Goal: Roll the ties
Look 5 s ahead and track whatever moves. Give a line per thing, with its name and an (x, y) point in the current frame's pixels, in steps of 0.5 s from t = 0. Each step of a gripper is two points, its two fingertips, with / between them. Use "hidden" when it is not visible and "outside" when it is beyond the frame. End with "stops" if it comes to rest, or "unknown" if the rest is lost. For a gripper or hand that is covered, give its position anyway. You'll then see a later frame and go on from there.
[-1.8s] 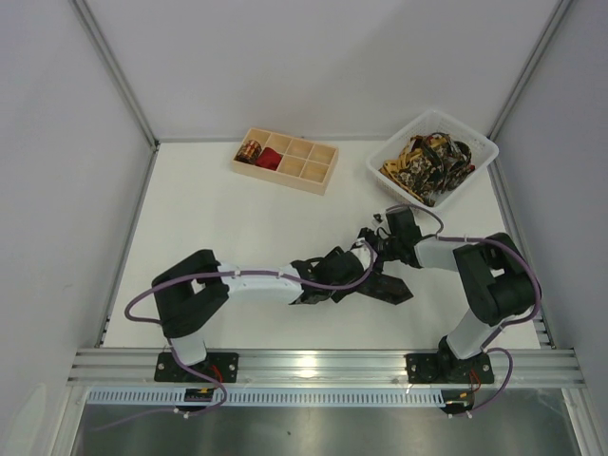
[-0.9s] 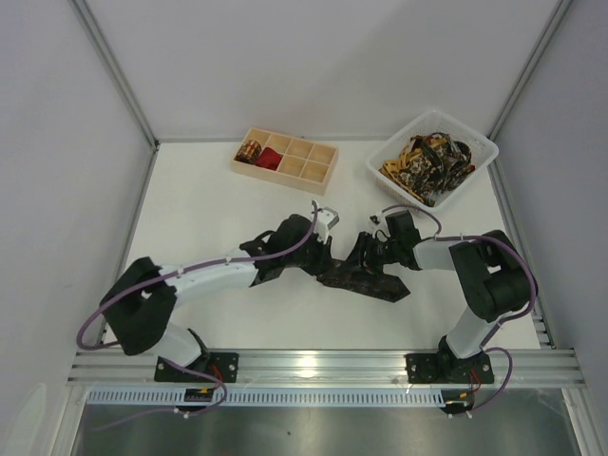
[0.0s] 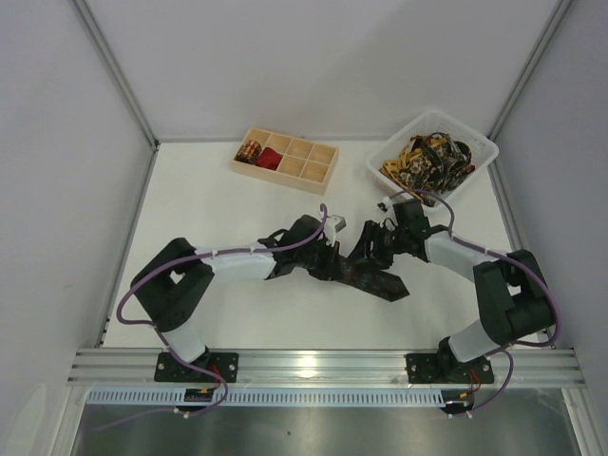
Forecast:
robot's left gripper: (342, 276)/(342, 277) (345, 273)/(346, 273) (344, 272)/(347, 274) (309, 241)/(325, 244) (318, 262)/(333, 264) (328, 269)/(341, 270) (327, 269)/(334, 269) (325, 266)/(333, 270) (328, 267)/(336, 273) (325, 265)/(332, 271) (325, 263)/(333, 269)
robot's right gripper: (347, 261)/(358, 266) (349, 262)/(360, 267) (348, 264)/(355, 268) (347, 265)/(353, 268) (346, 265)/(352, 267) (347, 265)/(352, 267) (342, 265)/(347, 267) (344, 263)/(349, 266) (350, 262)/(350, 262) (350, 267)/(350, 267) (345, 267)/(345, 267)

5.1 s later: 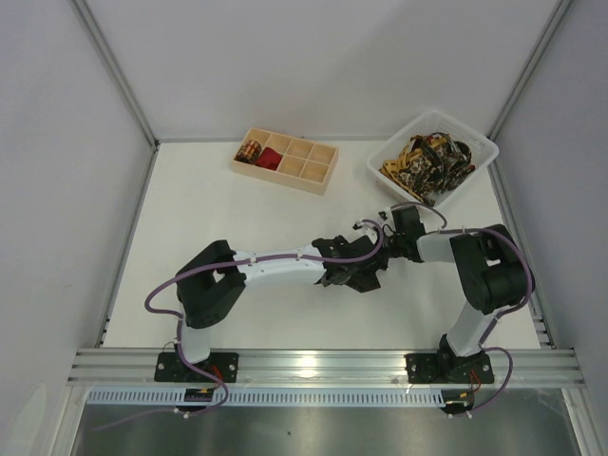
robot's left gripper: (325, 263)/(333, 269) (325, 263)/(333, 269) (325, 262)/(333, 268) (323, 261)/(331, 267) (324, 262)/(331, 268) (328, 267)/(335, 273) (329, 273)/(341, 284) (332, 274)/(345, 285) (335, 269)/(348, 282) stops

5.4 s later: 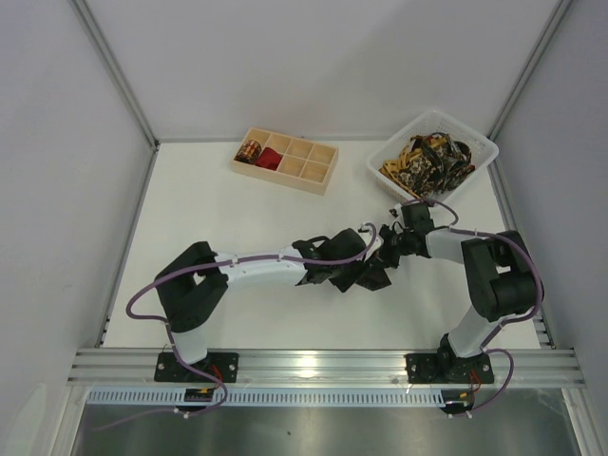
dark patterned tie: (371, 273) (371, 273) (370, 272) (369, 272) (368, 271) (367, 271) (363, 270) (355, 268) stops
robot's left gripper: (338, 266)/(350, 280) (340, 261)/(353, 275) (347, 260)/(359, 275) (356, 264)/(369, 278) (357, 268)/(369, 282) (356, 269)/(368, 283) (356, 268)/(368, 282) (351, 255)/(364, 269) (339, 228)/(352, 239) (348, 253)/(353, 257) (349, 251)/(355, 255)
robot's right gripper: (360, 264)/(360, 264) (362, 263)/(362, 263) (364, 259)/(364, 259) (372, 252)/(372, 252) (365, 251)/(365, 251) (360, 252)/(360, 252) (359, 259)/(359, 259) (359, 255)/(359, 255) (359, 253)/(359, 253) stops

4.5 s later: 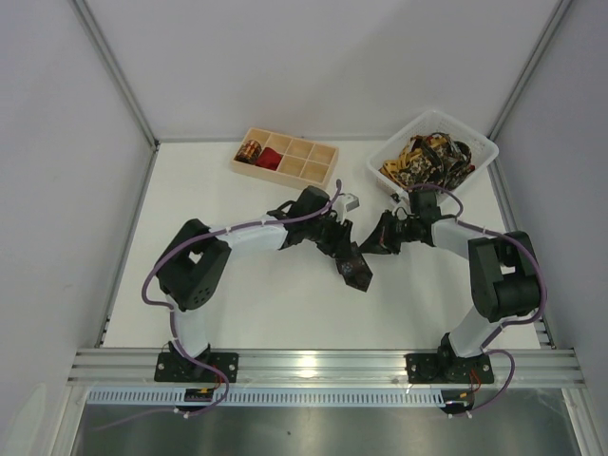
robot's left gripper: (348, 253)/(353, 257) (349, 251)/(355, 255) (349, 250)/(357, 255) (343, 219)/(353, 223) (337, 240)/(345, 243) (321, 256)/(332, 259) (325, 233)/(332, 235) (351, 260)/(355, 262) (348, 263)/(353, 265) (331, 254)/(345, 260) (320, 260)/(335, 264)
robot's right gripper: (359, 250)/(359, 250) (357, 251)/(357, 251) (356, 259)/(356, 259) (357, 260)/(357, 260) (356, 256)/(356, 256) (356, 255)/(356, 255) (358, 254)/(358, 254) (359, 254)/(359, 254) (359, 265)/(359, 265) (353, 267)/(353, 267) (353, 269)/(353, 269)

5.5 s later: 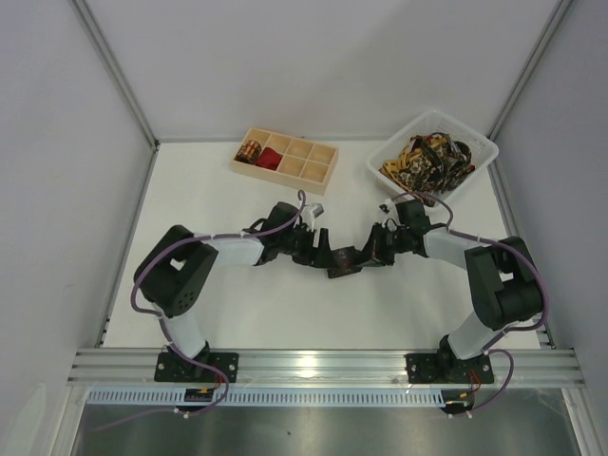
robot's right gripper: (354, 264)/(354, 264) (353, 259)/(353, 259) (352, 254)/(352, 254) (350, 252)/(350, 252) (349, 251)/(349, 251) (356, 240)/(356, 240) (358, 245)/(358, 245) (355, 257)/(355, 257) (357, 260)/(357, 260) (353, 246)/(353, 246) (349, 249)/(349, 249)

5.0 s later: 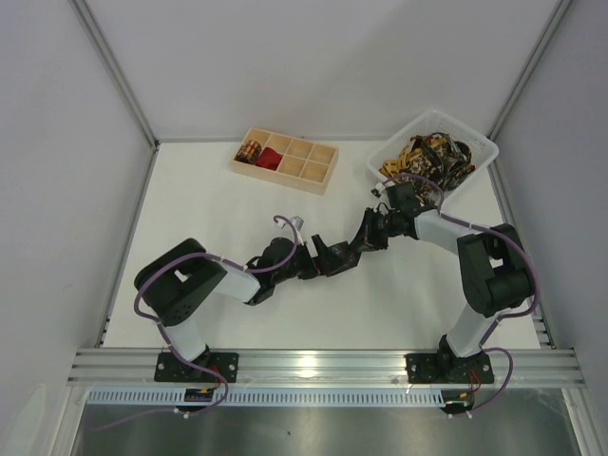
robot's left gripper: (323, 265)/(343, 260) (322, 262)/(342, 256) (326, 260)/(346, 254) (332, 259)/(344, 255) stops
robot's right gripper: (349, 250)/(349, 250) (347, 252)/(347, 252) (346, 251)/(346, 251) (346, 250)/(346, 250) (348, 249)/(348, 249) (355, 246)/(355, 246) (362, 261)/(362, 261) (354, 278)/(354, 278) (347, 273)/(347, 273) (340, 268)/(340, 268) (334, 267)/(334, 267)

